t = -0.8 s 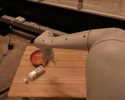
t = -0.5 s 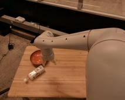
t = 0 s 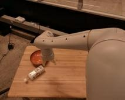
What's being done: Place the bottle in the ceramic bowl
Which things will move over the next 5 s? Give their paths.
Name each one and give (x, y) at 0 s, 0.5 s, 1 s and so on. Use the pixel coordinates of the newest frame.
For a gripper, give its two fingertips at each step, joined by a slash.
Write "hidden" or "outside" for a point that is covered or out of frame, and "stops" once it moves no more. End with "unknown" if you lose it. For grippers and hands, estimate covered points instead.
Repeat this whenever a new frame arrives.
robot's right gripper: (44, 66)/(56, 65) (44, 66)/(56, 65) (44, 66)/(56, 65) (44, 66)/(56, 65) (42, 67)/(54, 65) (33, 69)/(45, 68) (27, 71)/(39, 71) (27, 73)/(38, 74) (29, 75)/(40, 76) (29, 74)/(40, 75) (30, 72)/(40, 74)

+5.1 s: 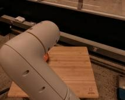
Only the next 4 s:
small clear plastic bottle: hidden hidden hidden hidden (40, 67) (36, 66) (30, 63) (31, 61) (31, 61)
robot's right gripper: (30, 72)/(40, 74) (30, 73)/(40, 75) (32, 75)/(39, 76) (40, 77)/(40, 77) (43, 76)/(44, 76) (39, 67)/(40, 67) (35, 59)/(36, 59) (35, 56)/(38, 56) (31, 57)/(41, 56)

